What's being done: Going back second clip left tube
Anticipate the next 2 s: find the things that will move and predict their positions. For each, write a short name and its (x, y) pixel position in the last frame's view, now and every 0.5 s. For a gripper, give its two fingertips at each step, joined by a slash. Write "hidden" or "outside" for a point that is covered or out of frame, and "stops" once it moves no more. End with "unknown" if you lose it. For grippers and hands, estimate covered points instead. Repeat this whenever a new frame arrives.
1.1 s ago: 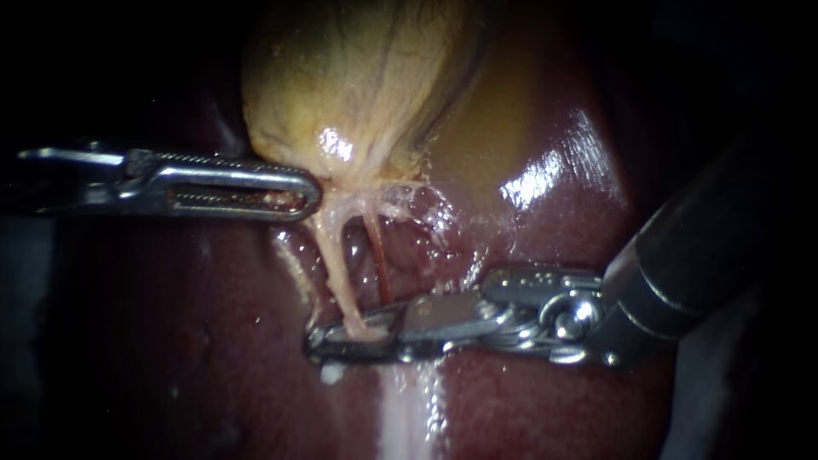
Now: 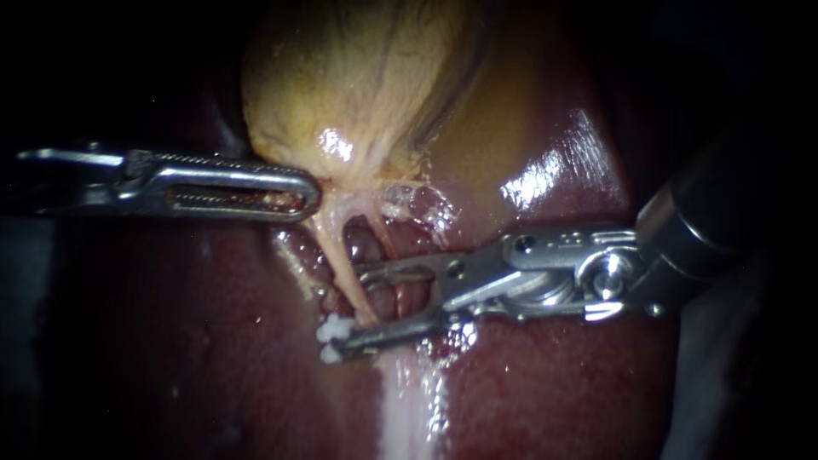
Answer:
white surgical clip: (357, 331) (359, 333) (360, 333) (371, 337) (376, 340)
thick pale duct: (346, 277) (345, 277) (346, 277) (369, 277) (382, 277)
left gripper: (318, 192)/(316, 202) (316, 192)/(313, 202) (320, 189)/(317, 199) (357, 181)/(354, 192) (378, 190)/(376, 201)
right gripper: (357, 275)/(325, 351) (423, 253)/(419, 339) (484, 213)/(486, 304) (491, 218)/(498, 309) (492, 218)/(498, 309)

